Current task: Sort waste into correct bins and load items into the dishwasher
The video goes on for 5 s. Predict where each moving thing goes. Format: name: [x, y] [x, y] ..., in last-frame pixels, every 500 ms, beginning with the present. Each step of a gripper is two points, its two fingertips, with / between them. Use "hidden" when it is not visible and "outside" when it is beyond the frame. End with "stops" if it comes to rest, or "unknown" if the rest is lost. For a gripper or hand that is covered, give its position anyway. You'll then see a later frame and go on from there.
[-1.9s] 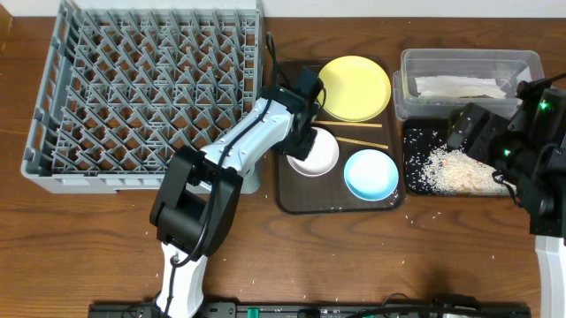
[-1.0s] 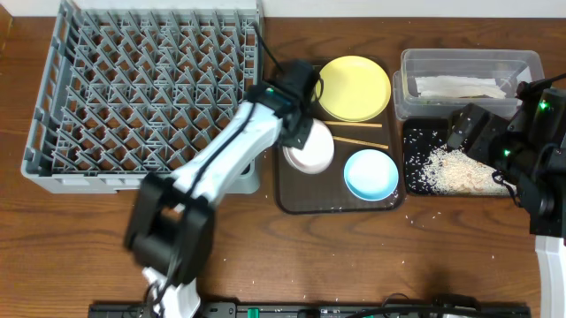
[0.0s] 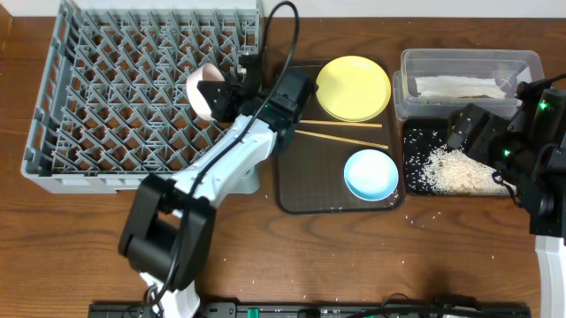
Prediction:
pale pink bowl: [206, 91] [208, 90] [211, 88] [219, 98] [229, 114] [228, 115] [228, 115] [228, 115] [228, 115] [228, 115] hidden
light blue bowl: [371, 175] [371, 175] [371, 175] [371, 175] [371, 175] [371, 175] [371, 175] [371, 175] [352, 154] hidden [210, 12]
left gripper: [200, 90]/[199, 83] [200, 91]/[199, 84] [200, 92]/[199, 85] [213, 102]/[212, 94] [237, 119]/[237, 105] [285, 140]/[310, 150] [318, 168]/[342, 168] [341, 177]/[352, 178] [328, 157]/[337, 159] [288, 104]/[295, 102] [212, 35]/[211, 28]

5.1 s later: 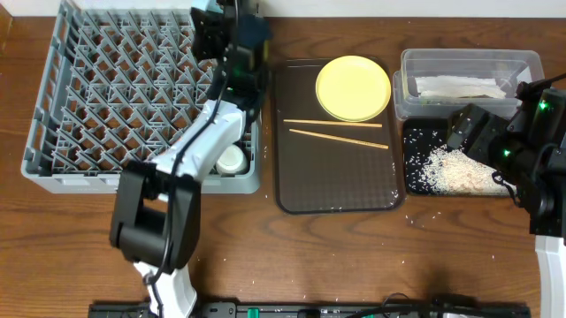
light blue bowl: [210, 12] [212, 18] [216, 19] [212, 19] [222, 29] [233, 51] stops
left gripper: [196, 21]/[195, 13] [198, 25]/[196, 17] [200, 25]/[198, 17] [197, 25]/[196, 17] [207, 36]/[206, 28] [227, 51]/[229, 40] [232, 67]/[243, 51] [272, 92]/[299, 96] [321, 114]/[332, 111] [323, 112]/[331, 108] [324, 111]/[330, 108]

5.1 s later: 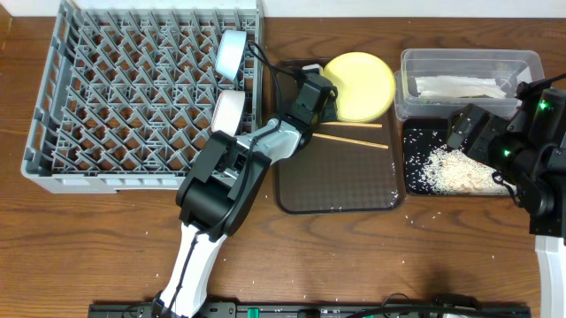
yellow plate: [357, 87] [352, 97] [318, 93] [238, 69] [178, 51] [183, 62] [188, 72] stops
wooden chopstick: [339, 139] [330, 167] [325, 184] stops
wooden chopstick: [333, 123] [326, 138] [323, 148] stops
left gripper: [325, 110]/[330, 108] [317, 111]/[323, 108] [283, 103]/[290, 100] [209, 82]/[216, 79] [156, 67]/[162, 64] [169, 76]/[175, 72] [182, 85]/[188, 81] [187, 87]/[200, 85] [227, 104]/[256, 105] [288, 133]/[319, 134] [286, 152]/[317, 149]

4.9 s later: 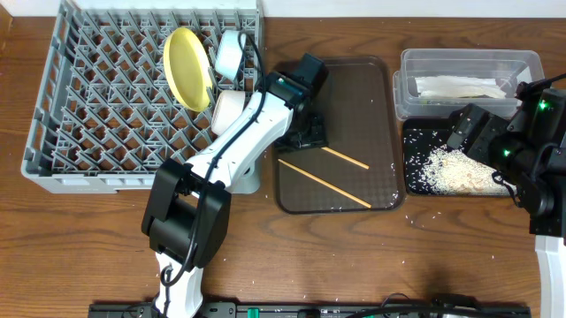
wooden chopstick: [325, 184] [325, 184] [325, 184] [325, 184] [324, 184] [308, 169] [270, 131] hidden hidden [192, 138] hidden
left gripper: [285, 148]/[317, 147] [292, 164]/[317, 157] [296, 176]/[317, 166] [299, 183]/[317, 170] [303, 182]/[315, 172] [294, 163]/[301, 159] [265, 126]/[272, 125] [222, 114]/[228, 112] [208, 112]/[214, 110] [195, 106]/[221, 108] [269, 122]/[297, 124]

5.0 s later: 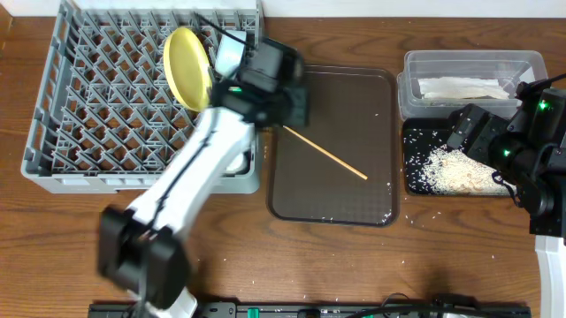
wooden chopstick: [325, 152] [325, 152] [325, 152] [325, 152] [323, 155] [319, 160] [295, 146] [278, 134] [314, 129] [368, 125] [386, 122]
left gripper: [269, 122]/[297, 124] [306, 149]/[327, 140] [309, 153]/[327, 141] [315, 160]/[331, 148] [317, 162]/[329, 151] [316, 162]/[324, 157] [292, 141]/[299, 140] [242, 115]/[249, 115] [227, 107]/[236, 107] [273, 121]/[288, 123] [324, 136]/[343, 139]

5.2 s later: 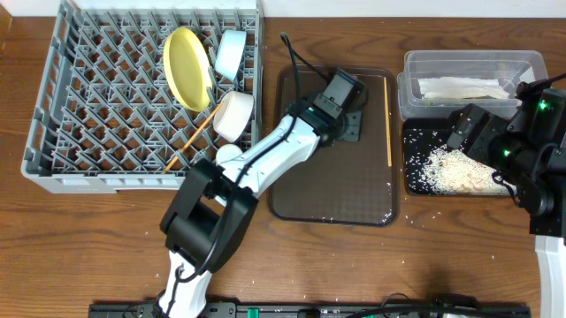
wooden chopstick: [387, 122] [387, 122] [387, 122] [387, 122] [386, 122] [384, 122] [382, 122] [378, 123] [374, 125] hidden hidden
left gripper: [334, 138]/[352, 140] [350, 143]/[364, 146] [362, 149]/[375, 152] [371, 145]/[385, 146] [374, 150]/[388, 152] [376, 159]/[390, 160] [378, 164]/[388, 165] [372, 166]/[379, 167] [351, 157]/[358, 159] [312, 132]/[319, 133] [272, 106]/[279, 107]

